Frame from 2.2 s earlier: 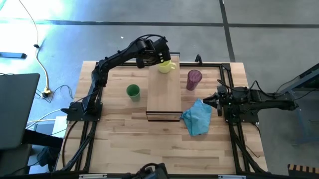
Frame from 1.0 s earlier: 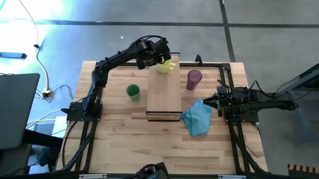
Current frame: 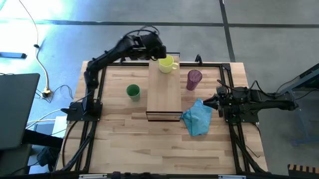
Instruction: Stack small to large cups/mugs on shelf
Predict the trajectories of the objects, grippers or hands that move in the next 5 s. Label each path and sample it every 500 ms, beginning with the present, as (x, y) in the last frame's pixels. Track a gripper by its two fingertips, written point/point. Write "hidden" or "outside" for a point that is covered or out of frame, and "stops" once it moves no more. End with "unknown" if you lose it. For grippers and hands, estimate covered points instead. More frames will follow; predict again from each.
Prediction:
robot's left gripper: (151, 54)/(157, 53) (141, 63)/(145, 68) (141, 76)/(143, 81) (146, 85)/(145, 91) (134, 93)/(134, 98) (135, 93)/(136, 97) (130, 89)/(131, 93) (131, 95)/(132, 98) (133, 93)/(133, 97) stops
robot's right gripper: (203, 104)/(203, 103) (203, 106)/(203, 104) (206, 95)/(205, 93) (220, 88)/(219, 85) (213, 91)/(211, 86) (213, 90)/(211, 84) (200, 86)/(200, 80) (208, 80)/(208, 75) (202, 87)/(202, 81) (199, 89)/(199, 84) (198, 88)/(198, 83)

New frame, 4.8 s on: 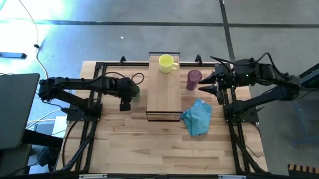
green cup: (134, 92) (133, 92) (132, 92) (141, 87) (151, 82) (159, 78) (161, 79) (163, 80) stops
robot's left gripper: (133, 95)/(133, 98) (134, 95)/(134, 98) (131, 95)/(131, 95) (134, 84)/(134, 84) (148, 78)/(148, 78) (158, 81)/(158, 81) (160, 83)/(160, 83) (162, 83)/(162, 83) stops

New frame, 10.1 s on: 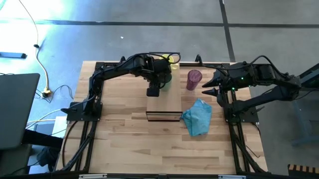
robot's left gripper: (160, 80)/(160, 84) (160, 78)/(160, 85) (161, 78)/(160, 85) (163, 79)/(162, 86) (157, 79)/(156, 87) (146, 84)/(145, 92) (140, 91)/(139, 100) (133, 95)/(132, 104) (132, 95)/(132, 104) (133, 93)/(132, 102) (133, 92)/(133, 101)
robot's right gripper: (202, 92)/(202, 87) (202, 92)/(202, 87) (202, 92)/(202, 87) (202, 92)/(202, 87) (209, 89)/(210, 85) (203, 87)/(204, 82) (199, 79)/(200, 75) (195, 80)/(197, 76) (189, 80)/(192, 77) stops

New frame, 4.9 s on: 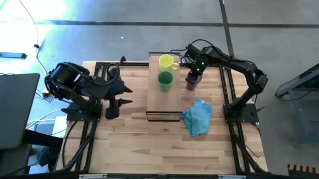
tall purple tumbler: (193, 80) (193, 80) (193, 80) (193, 80) (193, 80) (193, 80) (193, 80) (193, 80) (193, 80) (196, 81) (200, 83)
robot's right gripper: (189, 81)/(191, 78) (189, 81)/(191, 78) (188, 82)/(191, 79) (189, 82)/(192, 79) (191, 83)/(193, 80) (193, 84)/(195, 81) (193, 84)/(195, 81) (192, 84)/(195, 81) (192, 84)/(194, 82) (193, 82)/(194, 81) (198, 81)/(198, 81)

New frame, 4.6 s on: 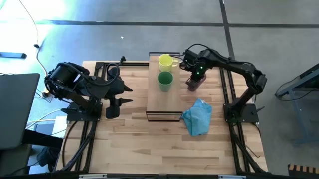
tall purple tumbler: (197, 81) (201, 83) (204, 85) (201, 88) (194, 88) (185, 89) (188, 79) (182, 85) (177, 93) (172, 96) (171, 95)
robot's left gripper: (133, 92)/(133, 100) (133, 91)/(133, 100) (133, 84)/(134, 93) (133, 84)/(134, 93) (133, 84)/(134, 92) (133, 83)/(134, 92) (133, 83)/(134, 91) (132, 81)/(135, 89) (127, 76)/(131, 83) (123, 77)/(127, 83) (122, 76)/(126, 82)
robot's right gripper: (194, 81)/(194, 81) (200, 81)/(200, 81) (208, 86)/(208, 86) (206, 88)/(206, 88) (201, 90)/(201, 90) (197, 90)/(197, 90) (203, 81)/(203, 81) (194, 86)/(194, 86) (185, 94)/(185, 94) (178, 97)/(178, 97) (176, 96)/(176, 96)

